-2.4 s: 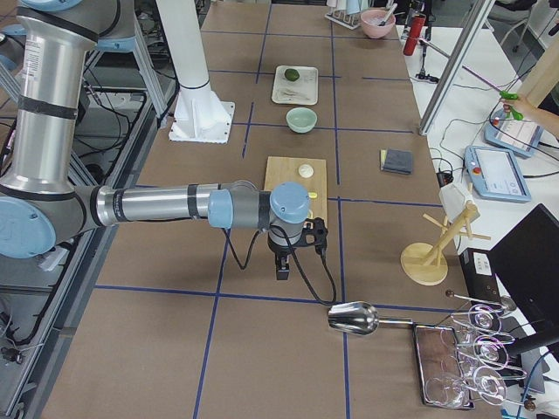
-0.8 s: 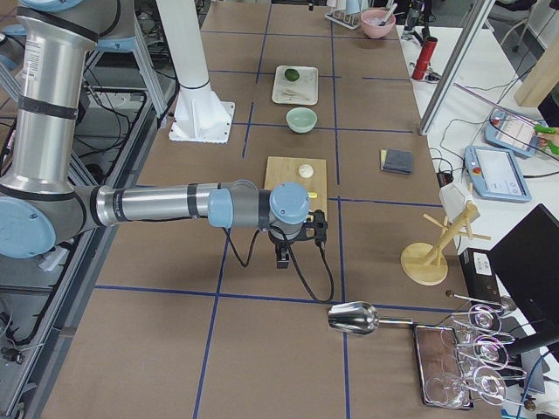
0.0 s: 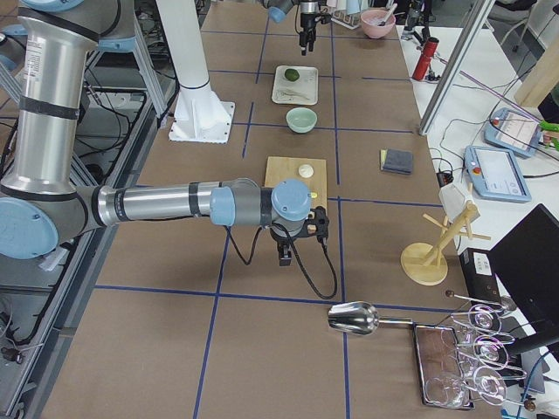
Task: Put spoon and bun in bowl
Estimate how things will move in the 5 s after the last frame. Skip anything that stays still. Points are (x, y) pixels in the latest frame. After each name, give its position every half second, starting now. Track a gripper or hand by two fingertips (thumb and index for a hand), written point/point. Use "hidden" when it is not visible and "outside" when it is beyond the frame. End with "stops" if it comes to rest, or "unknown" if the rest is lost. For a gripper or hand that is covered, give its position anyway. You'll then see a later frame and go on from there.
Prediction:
white spoon: (294, 93) (294, 93) (294, 93) (294, 93) (294, 93) (294, 93) (297, 93) (301, 98) (306, 107) (307, 111) (308, 115)
red bottle: (425, 58) (425, 58) (425, 58) (425, 58) (425, 58) (425, 58) (425, 58) (442, 68) (471, 84) hidden hidden
reacher stick with green handle: (498, 95) (509, 106) (512, 139) (514, 158) stops
person's hand: (545, 140)/(547, 133) (553, 150)/(555, 144) outside outside (505, 100)/(503, 93) (466, 92)/(465, 83) (433, 72)/(440, 61) (440, 74)/(452, 61) (468, 89)/(482, 76) outside outside
robot's left gripper: (310, 52)/(303, 56) (302, 78)/(296, 85) (300, 86)/(293, 94) (300, 90)/(294, 97) (300, 92)/(295, 97) (298, 94)/(296, 96) (300, 93)/(299, 95) (306, 97)/(306, 98) (309, 109)/(309, 110) stops

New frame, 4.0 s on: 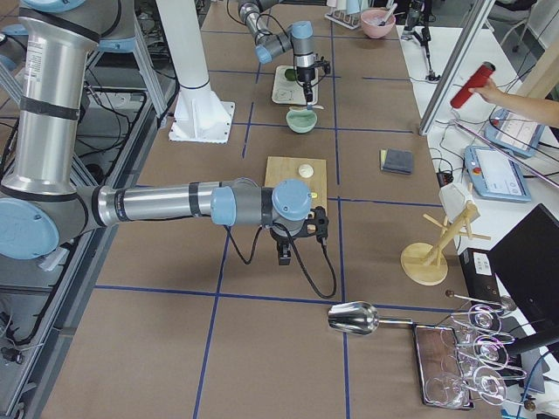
white bun: (306, 170) (306, 170) (306, 170) hidden hidden hidden hidden (306, 169) (307, 165) (307, 160) (304, 148)
robot's left gripper: (309, 109)/(309, 110) (308, 112)/(309, 114) (307, 109)/(308, 112) (308, 98)/(307, 102) (310, 73)/(308, 78) (311, 64)/(309, 69) stops
robot's right gripper: (280, 228)/(281, 257) (280, 227)/(281, 257) (280, 223)/(281, 252) (289, 203)/(290, 229) (301, 171)/(302, 193) (304, 160)/(304, 179) (303, 161)/(303, 179) (305, 163)/(305, 179) (305, 167)/(305, 177) (305, 162)/(305, 168) (306, 133)/(304, 140)

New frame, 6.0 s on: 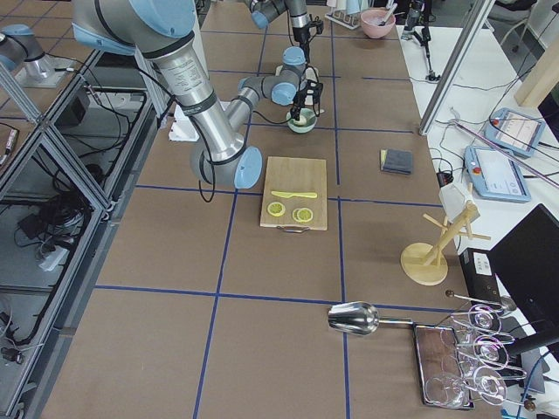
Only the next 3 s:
robot's left gripper: (308, 63)/(306, 69) (308, 62)/(305, 68) (311, 49)/(306, 54) (316, 18)/(309, 24) outside/(304, 1) stops
robot's right gripper: (302, 108)/(297, 120) (303, 109)/(297, 124) (306, 137)/(301, 155) (309, 188)/(310, 210) (298, 232)/(303, 259) (292, 247)/(297, 276) (290, 249)/(294, 278)

